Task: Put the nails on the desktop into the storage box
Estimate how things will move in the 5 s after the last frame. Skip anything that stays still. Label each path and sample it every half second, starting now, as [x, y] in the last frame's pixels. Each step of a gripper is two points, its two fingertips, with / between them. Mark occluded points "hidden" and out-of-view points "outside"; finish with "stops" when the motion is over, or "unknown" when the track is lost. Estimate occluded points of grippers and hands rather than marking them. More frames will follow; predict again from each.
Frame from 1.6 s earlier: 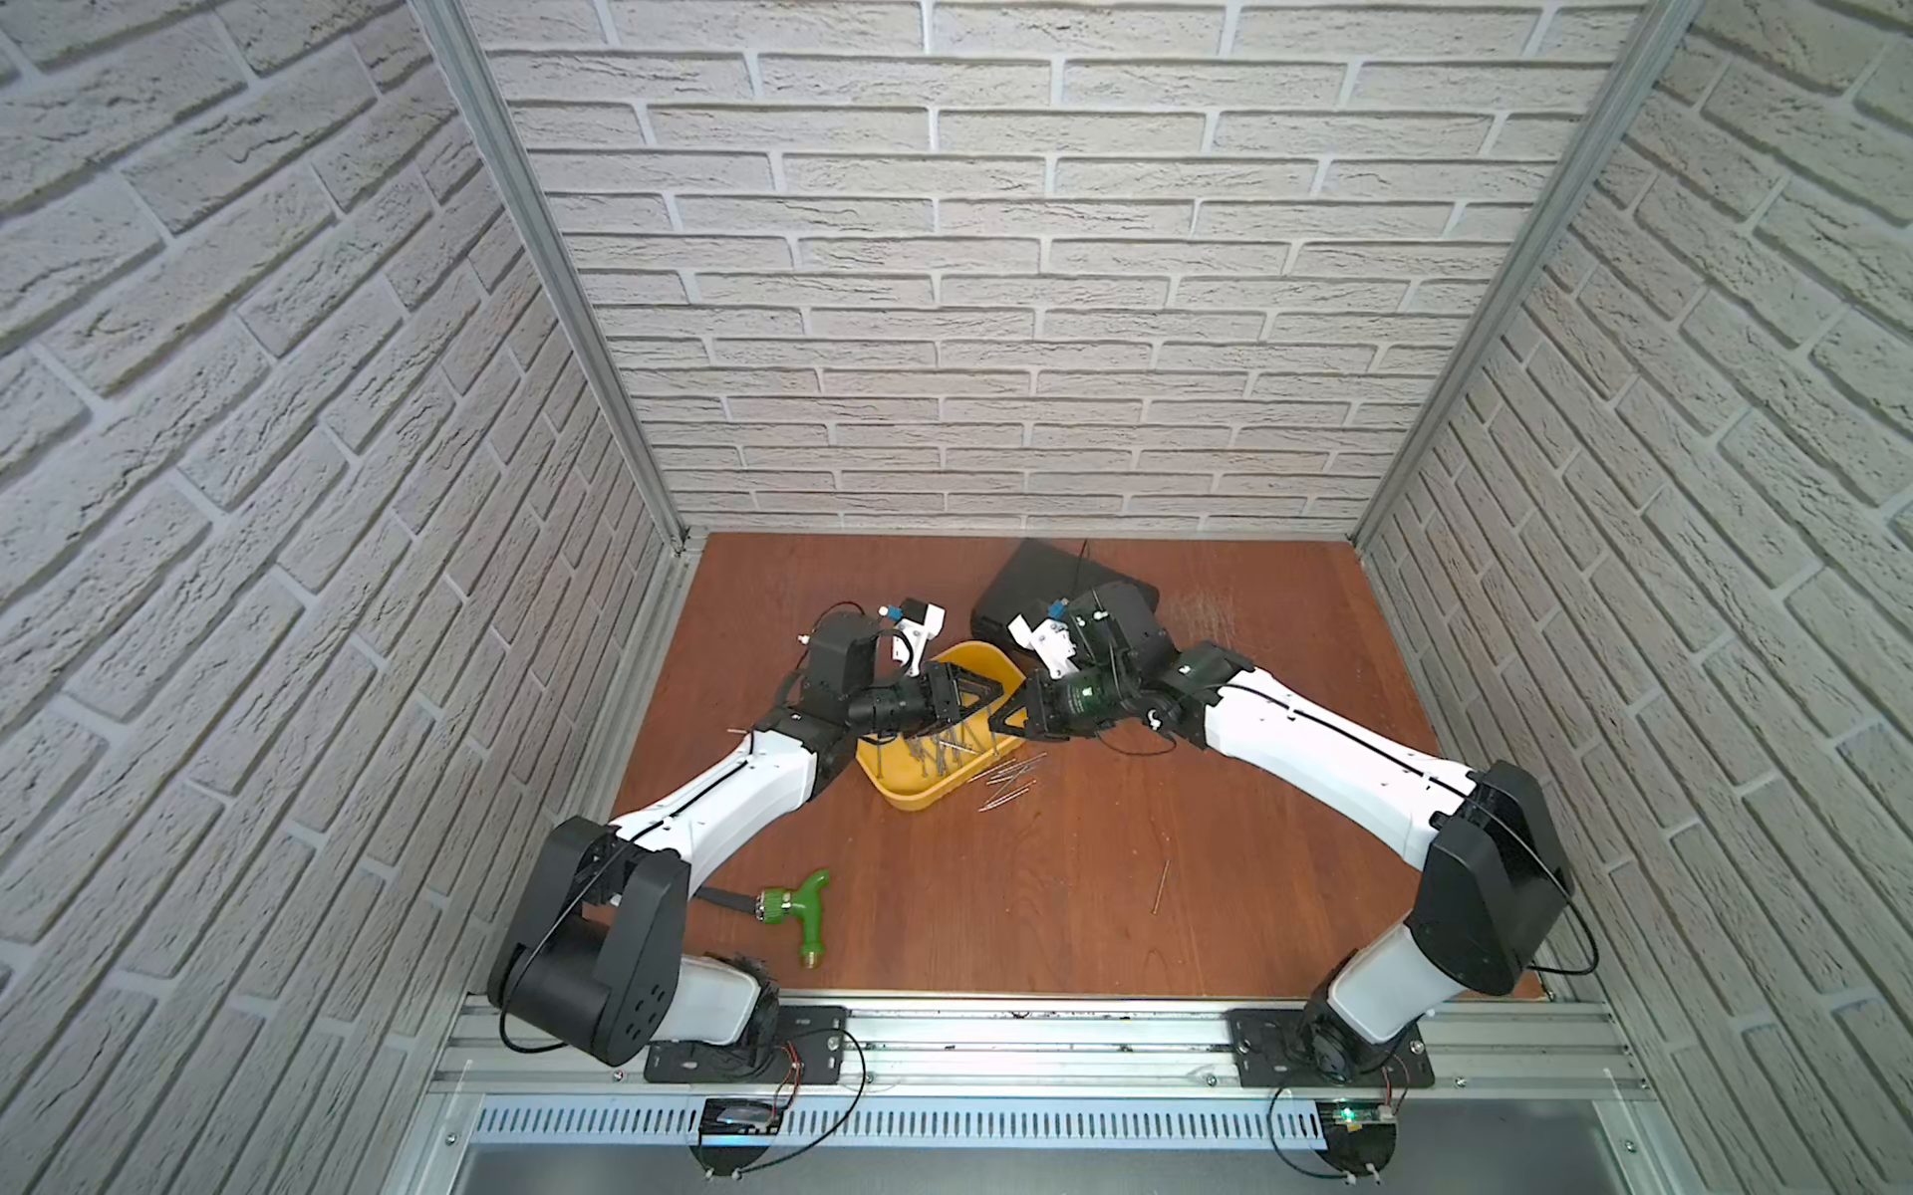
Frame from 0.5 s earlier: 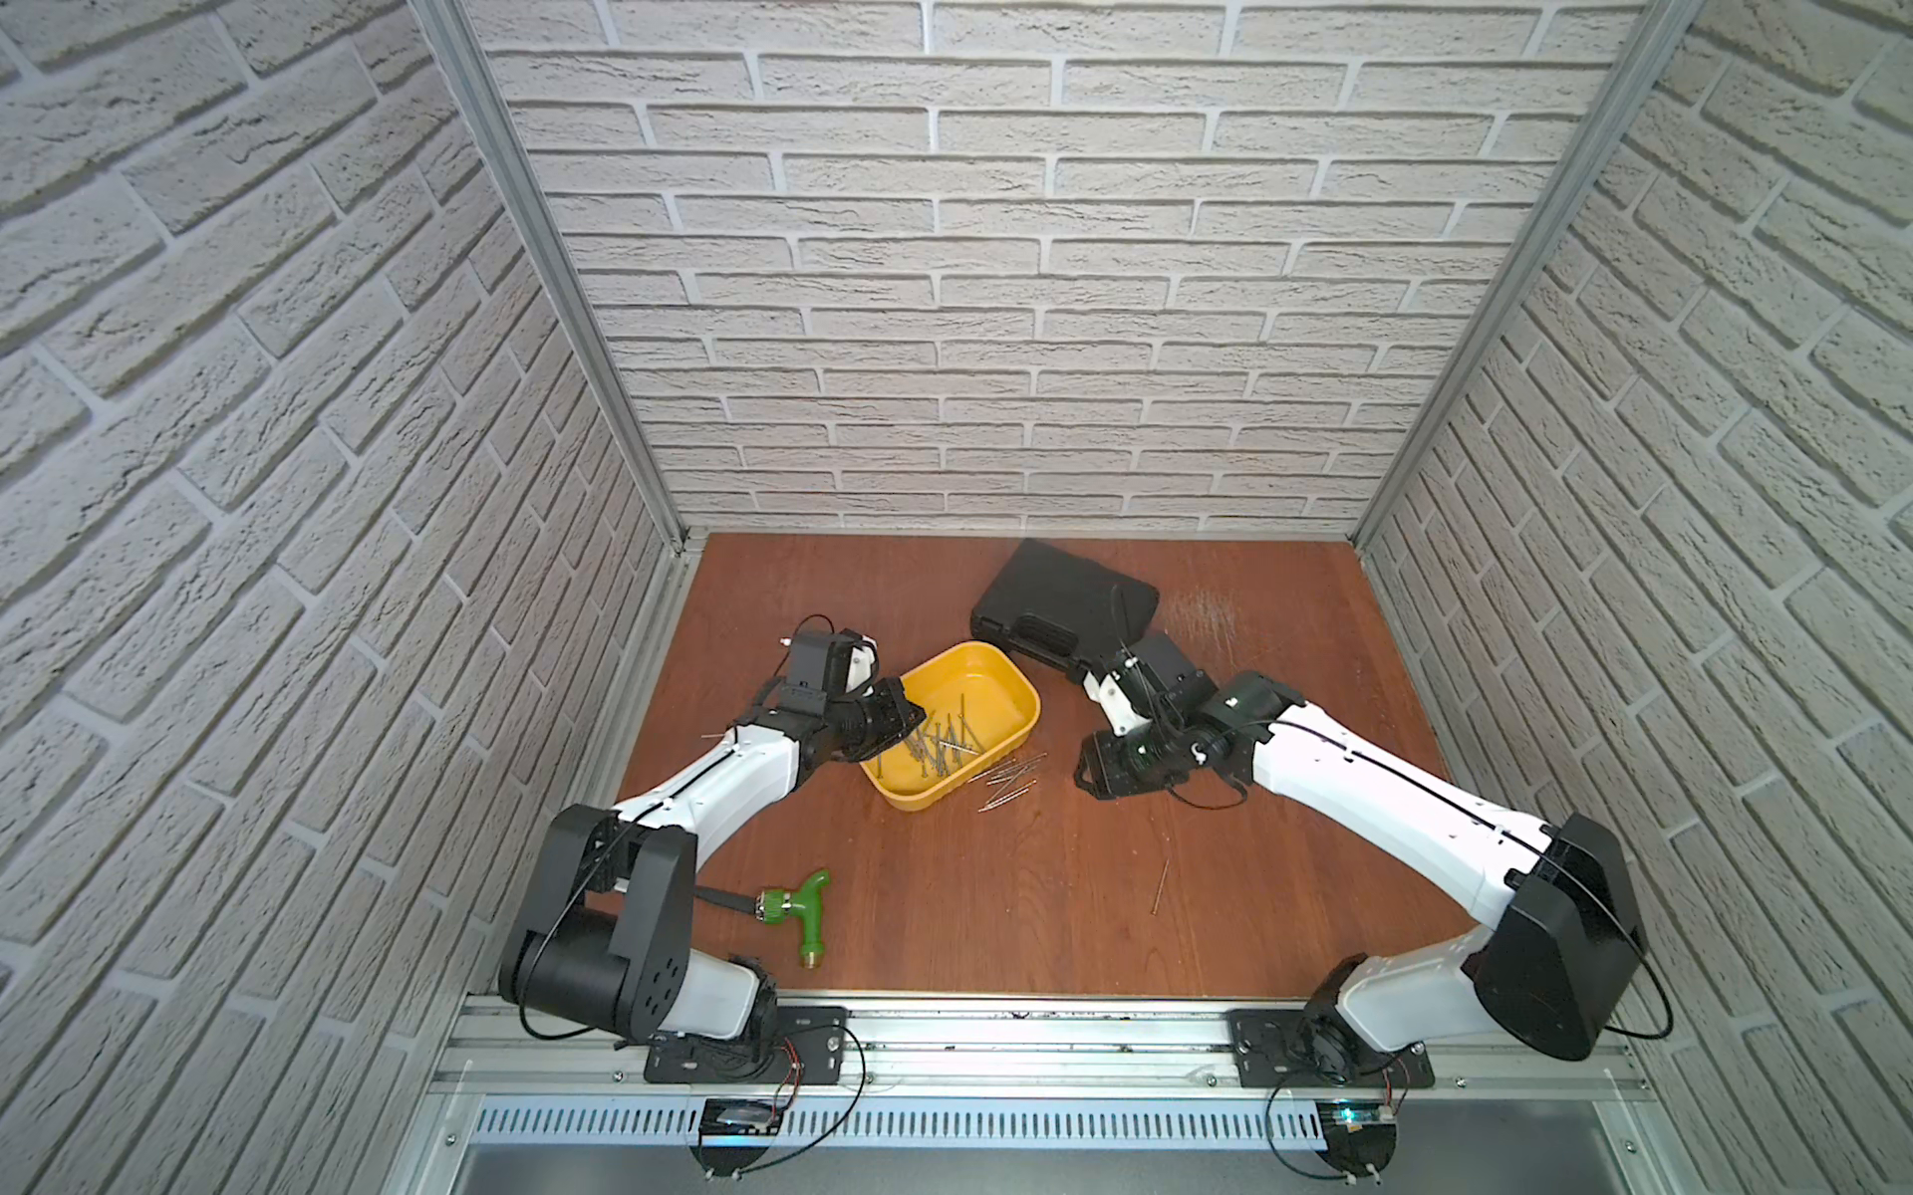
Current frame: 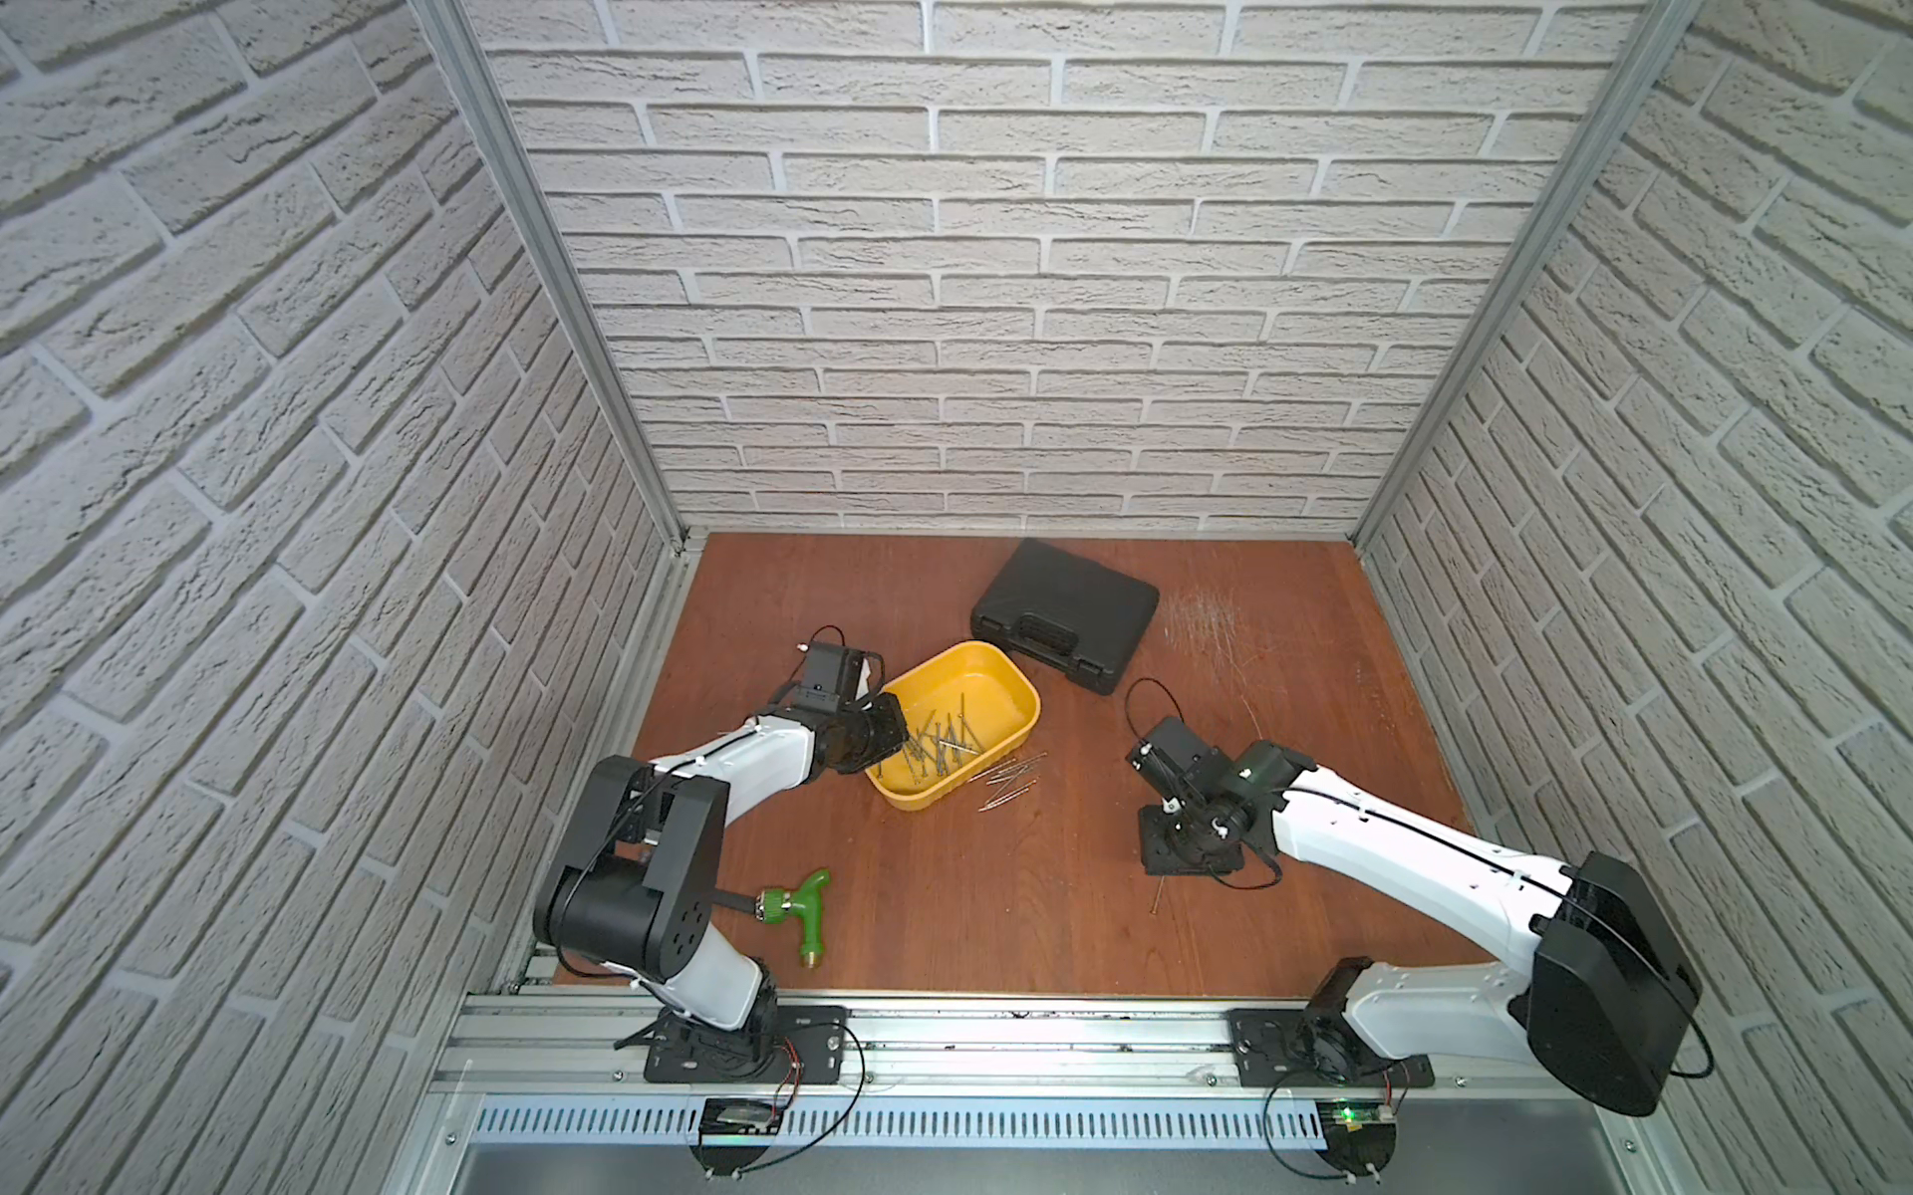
steel nail: [1160, 884] hidden hidden hidden [1056, 780] [992, 727] [965, 717] [941, 724] [922, 739] [920, 753] hidden
robot's left gripper: [904, 735]/[907, 734] [892, 744]/[909, 735] [895, 717]/[919, 707] [894, 726]/[925, 713] [933, 696]/[963, 680] [948, 693]/[971, 679] [971, 703]/[983, 696] [969, 708]/[971, 707] [921, 726]/[924, 725] [908, 742]/[926, 736] [916, 725]/[951, 724]
robot's right gripper: [1144, 857]/[1180, 857] [1157, 884]/[1186, 888] [1155, 894]/[1175, 896] [1154, 890]/[1155, 890] [1047, 764]/[1048, 764] [993, 735]/[994, 735] [967, 730]/[968, 730] [964, 730]/[983, 728] [1009, 748]/[1031, 744] [1030, 778]/[1053, 774] [1051, 804]/[1071, 793]

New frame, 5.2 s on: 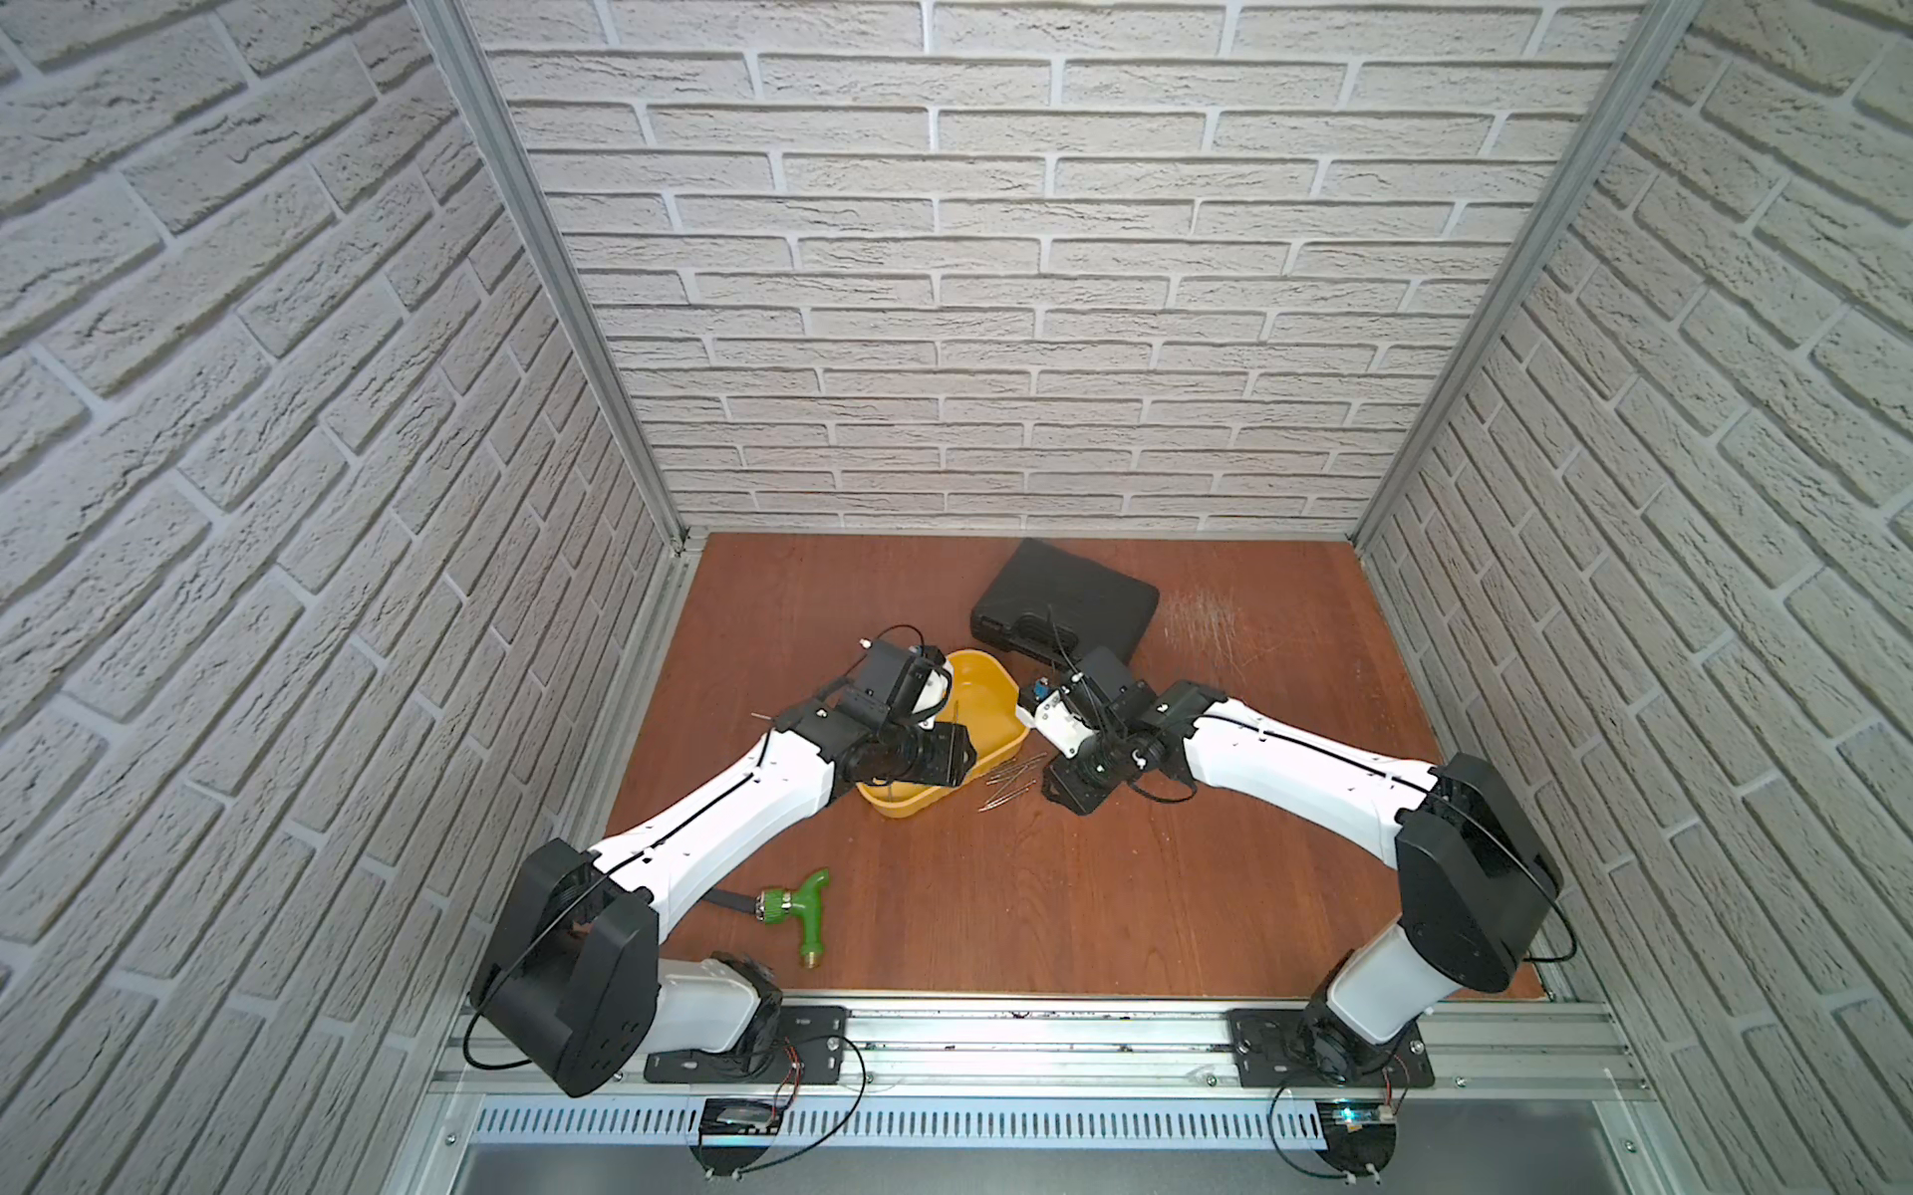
steel nail: [1013, 780] [1013, 780] [1013, 780] [1013, 780] [1013, 780] hidden hidden [1070, 798] hidden hidden hidden
robot's left gripper: [935, 753]/[972, 756] [941, 809]/[978, 812] [929, 806]/[967, 806] [932, 795]/[971, 795] [923, 794]/[961, 793] [908, 798]/[948, 796] [904, 797]/[943, 794] [907, 790]/[945, 785] stops
robot's right gripper: [1047, 796]/[1065, 778] [1049, 777]/[1056, 753] [1053, 770]/[1057, 748] [1042, 762]/[1045, 740] [1047, 789]/[1048, 774] [1044, 814]/[1044, 809] [1059, 810]/[1059, 809] stops

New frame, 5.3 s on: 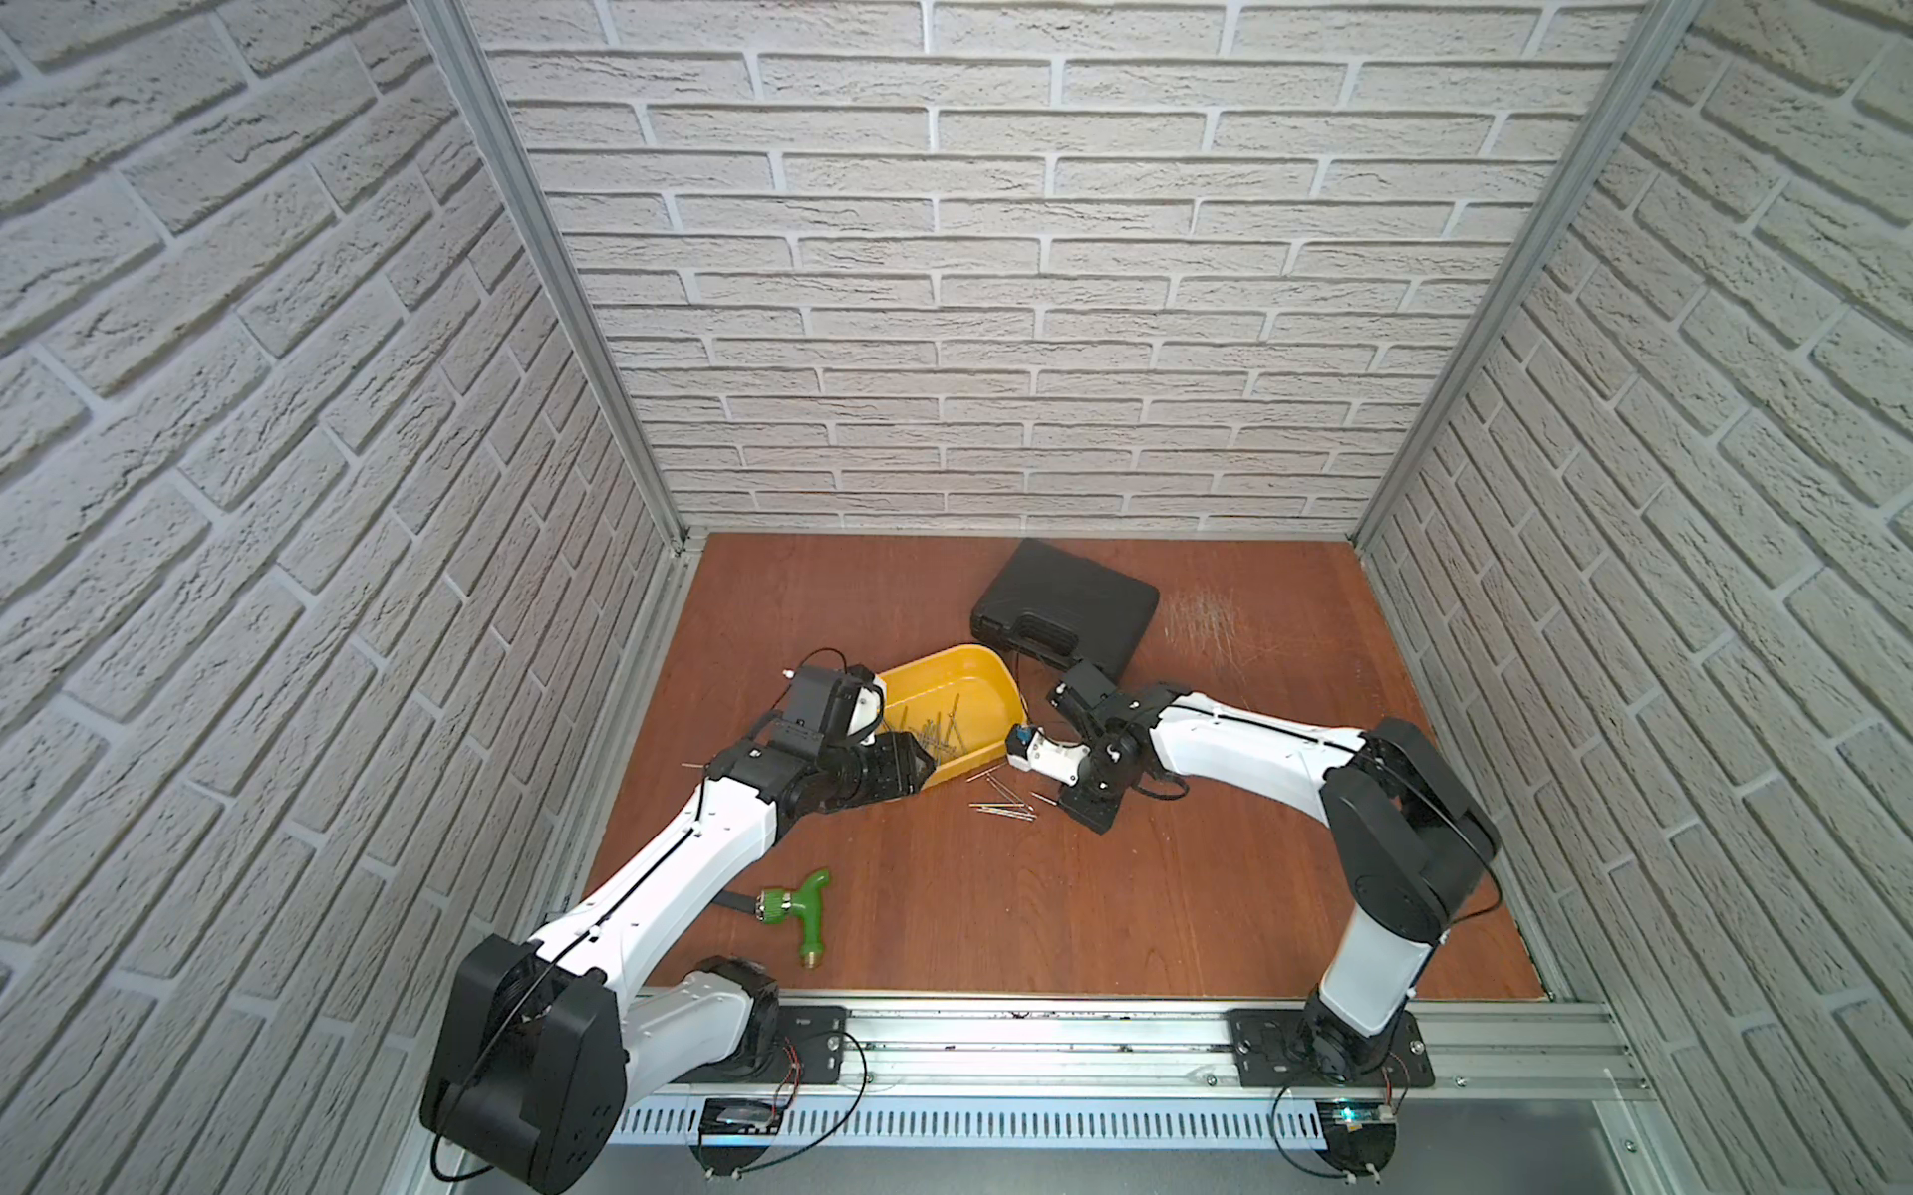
steel nail: [1055, 801] [994, 761] [968, 745] [949, 731] [942, 726] [927, 732] stops
robot's left gripper: [894, 775]/[932, 766] [919, 717]/[955, 707] [929, 713]/[956, 702] [946, 713]/[958, 707] [948, 712]/[950, 711] [914, 710]/[917, 709] [912, 727]/[914, 726] [899, 737]/[921, 728] [886, 713]/[913, 704] [877, 722]/[904, 712] [877, 726]/[905, 715]
robot's right gripper: [1072, 810]/[1072, 809] [998, 766]/[999, 766] [961, 758]/[961, 757] [947, 741]/[947, 741] [945, 742]/[985, 710] [983, 735]/[1037, 704] [1034, 799]/[1069, 776] [1031, 821]/[1062, 796] [1024, 810]/[1049, 788] [1021, 807]/[1026, 803] [1048, 820]/[1051, 817]

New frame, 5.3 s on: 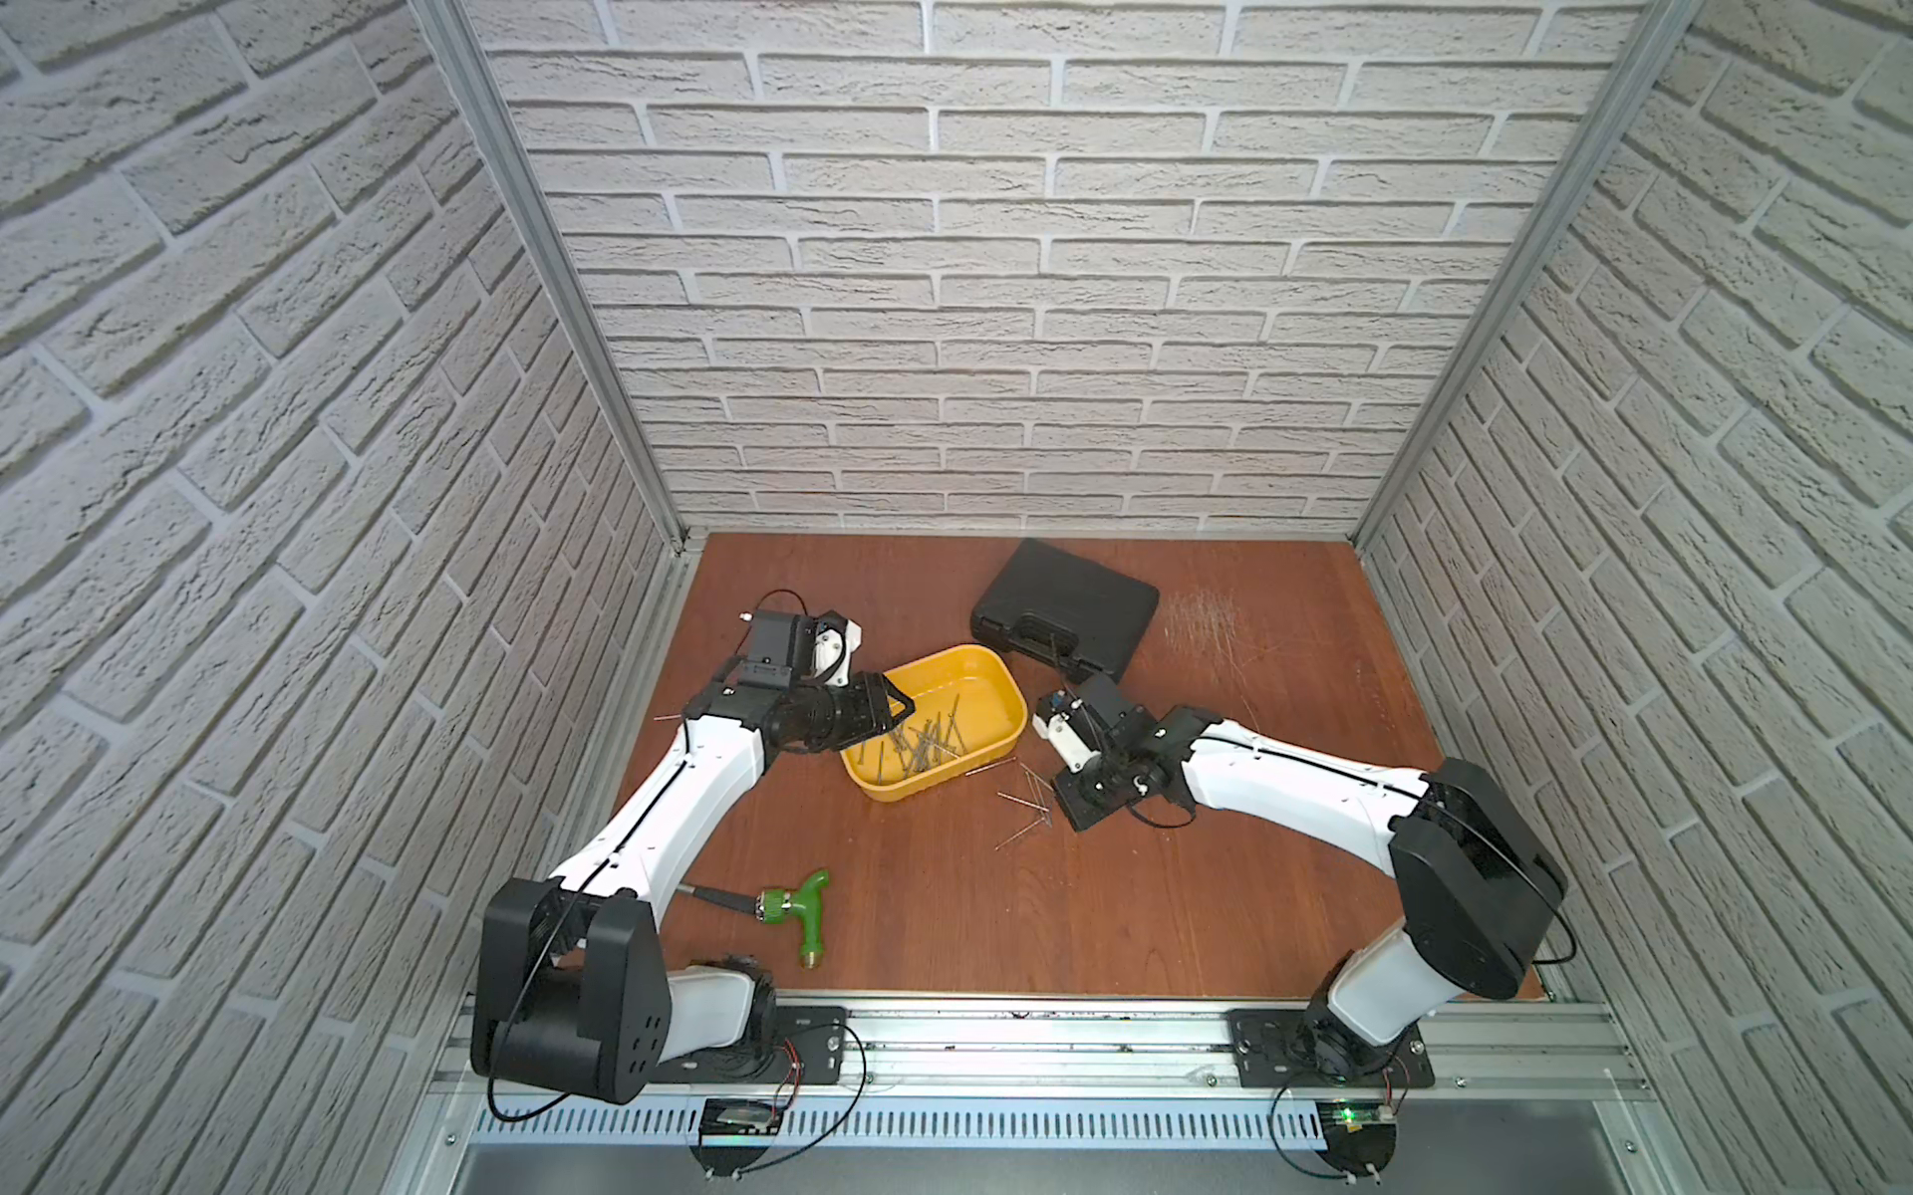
steel nail: [1037, 777] [1025, 741] [976, 709] [950, 705] [932, 713] [915, 720] [918, 727] stops
robot's left gripper: [883, 718]/[912, 707] [906, 685]/[932, 670] [930, 676]/[952, 660] [939, 675]/[952, 666] [942, 677]/[944, 676] [914, 705]/[916, 704] [915, 715]/[917, 714] [903, 722]/[923, 714] [892, 708]/[916, 698] stops
robot's right gripper: [1063, 802]/[1067, 800] [1039, 758]/[1042, 757] [973, 718]/[976, 718] [958, 723]/[961, 723] [949, 718]/[989, 711] [998, 739]/[1056, 714] [1034, 815]/[1071, 787] [1027, 827]/[1052, 799] [1013, 811]/[1028, 794] stops

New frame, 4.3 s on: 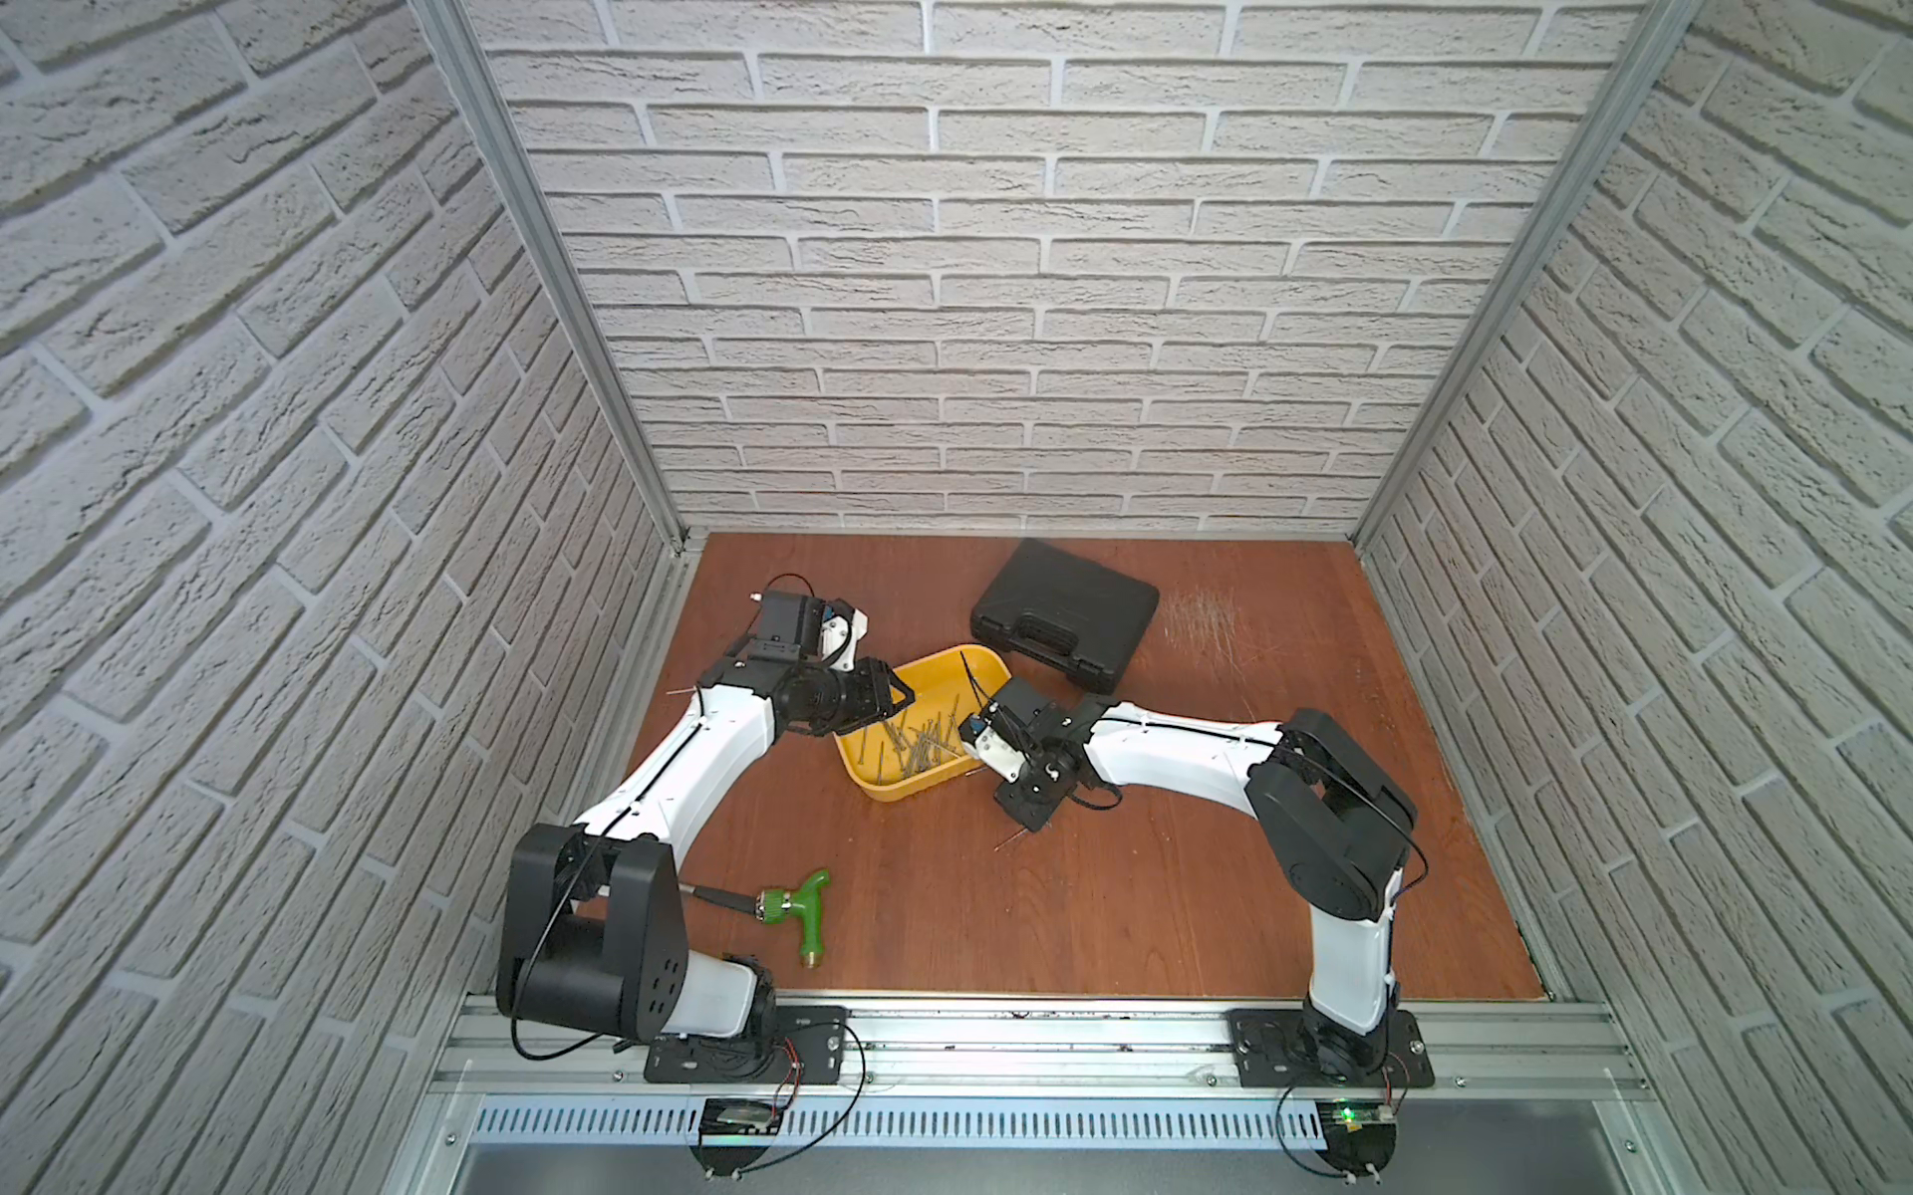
steel nail: hidden hidden [1019, 783] [993, 728] [968, 701] [961, 698] [959, 696] [956, 696] [938, 709] [924, 722] [926, 731]
robot's left gripper: [887, 707]/[912, 697] [884, 711]/[910, 701] [881, 707]/[910, 693] [890, 689]/[921, 672] [927, 684]/[950, 670] [951, 680]/[967, 670] [958, 681]/[965, 675] [961, 679]/[962, 678] [921, 691]/[923, 690] [918, 708]/[923, 705] [904, 703]/[923, 693]
robot's right gripper: [1012, 812]/[1025, 795] [1017, 805]/[1020, 801] [1022, 788]/[1024, 786] [1006, 723]/[1007, 723] [968, 708]/[970, 708] [963, 711]/[964, 711] [959, 711]/[960, 711] [954, 710]/[978, 709] [992, 727]/[1049, 700] [1011, 810]/[1060, 768] [1031, 872]/[1038, 805]

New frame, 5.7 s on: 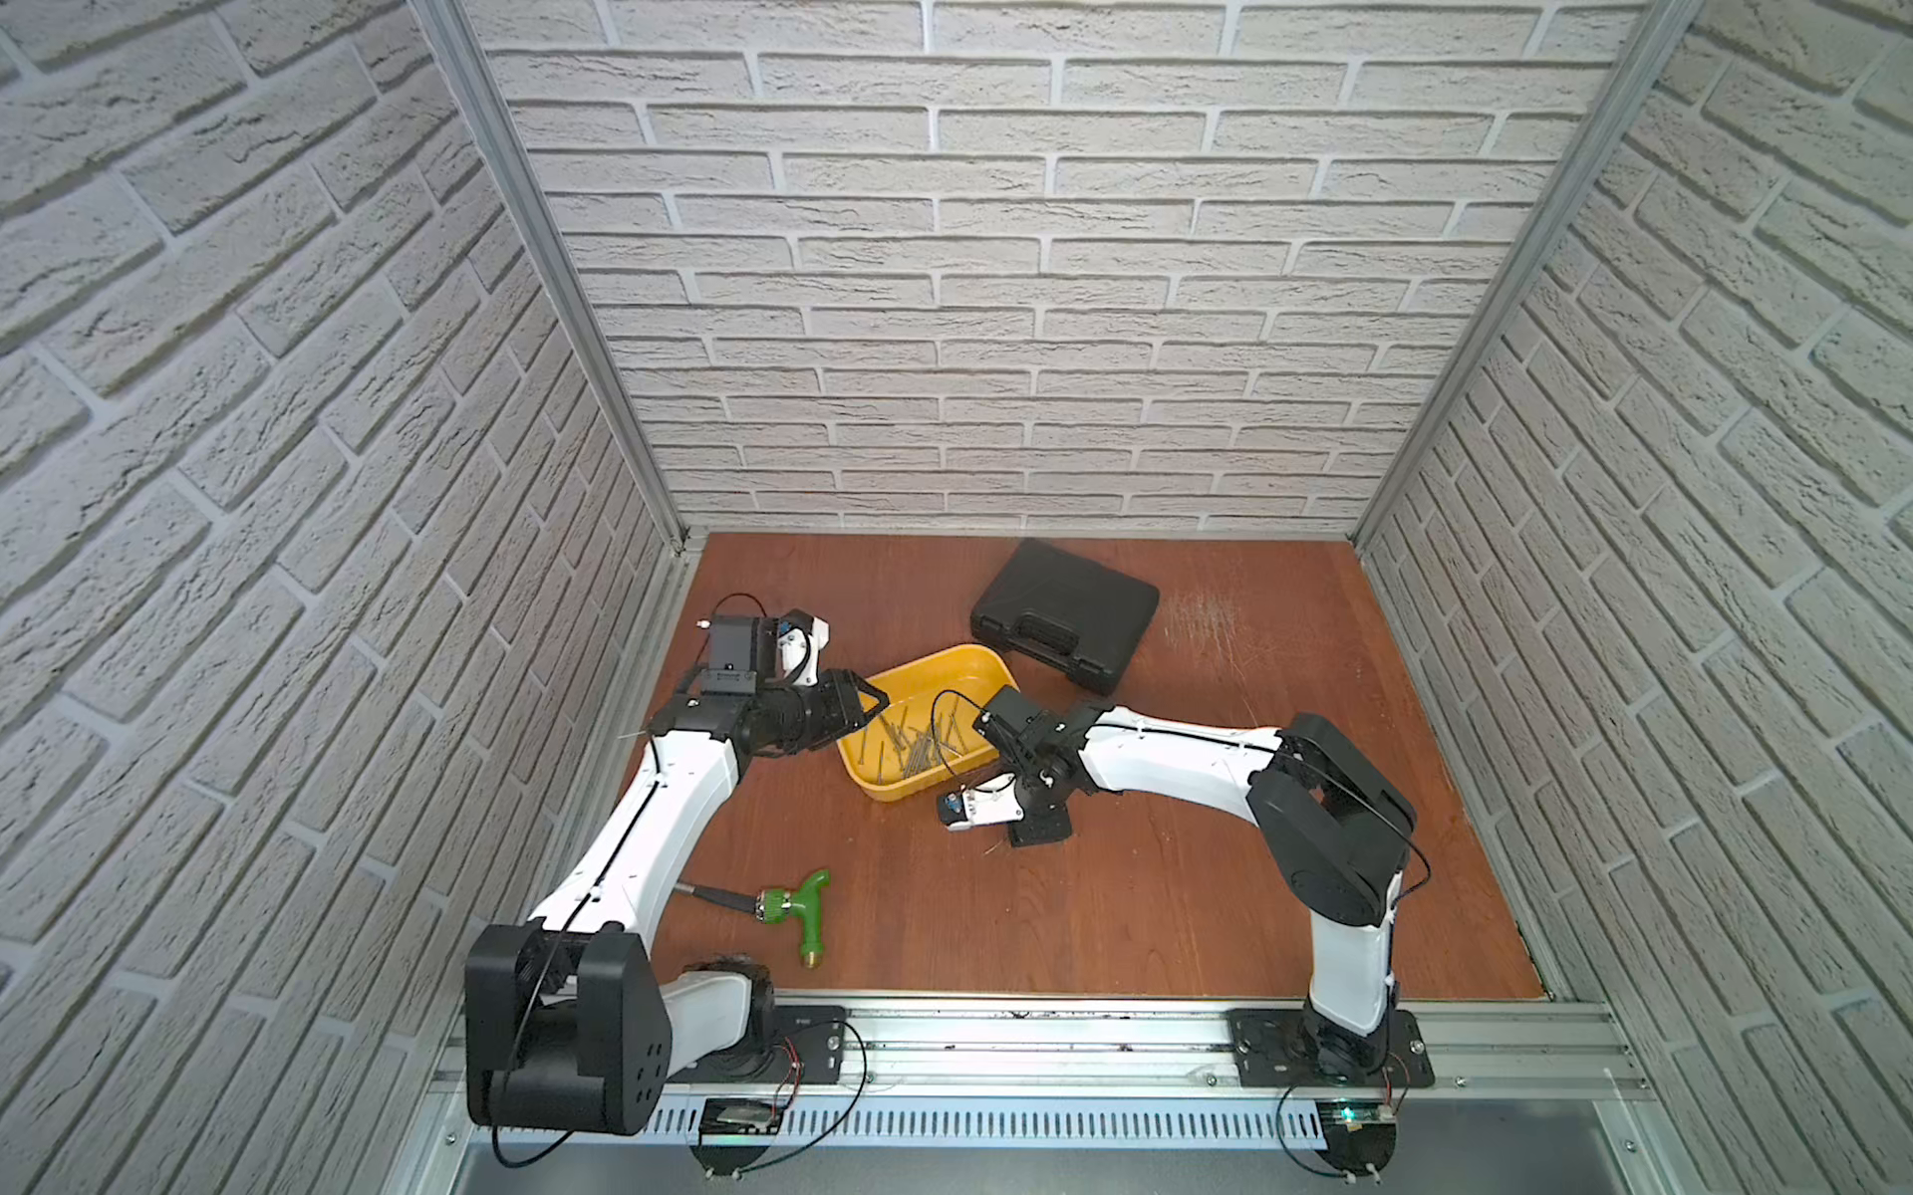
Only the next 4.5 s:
steel nail: [1004, 839] [1004, 839] [995, 810] [965, 733] [942, 712] [945, 701] [943, 700] [924, 709] [924, 725] [924, 732]
robot's left gripper: [861, 714]/[886, 701] [859, 723]/[884, 709] [859, 713]/[889, 691] [902, 677]/[928, 662] [937, 674]/[956, 666] [942, 677]/[956, 672] [952, 677]/[954, 677] [922, 696]/[924, 695] [921, 713]/[923, 712] [907, 723]/[926, 715]
robot's right gripper: [1019, 843]/[1011, 807] [1023, 834]/[1023, 833] [1007, 799]/[1007, 798] [972, 738]/[973, 738] [944, 728]/[945, 728] [948, 717]/[949, 716] [948, 710]/[966, 704] [1000, 708]/[1058, 681] [1037, 807]/[1079, 791] [1050, 811]/[1067, 804]

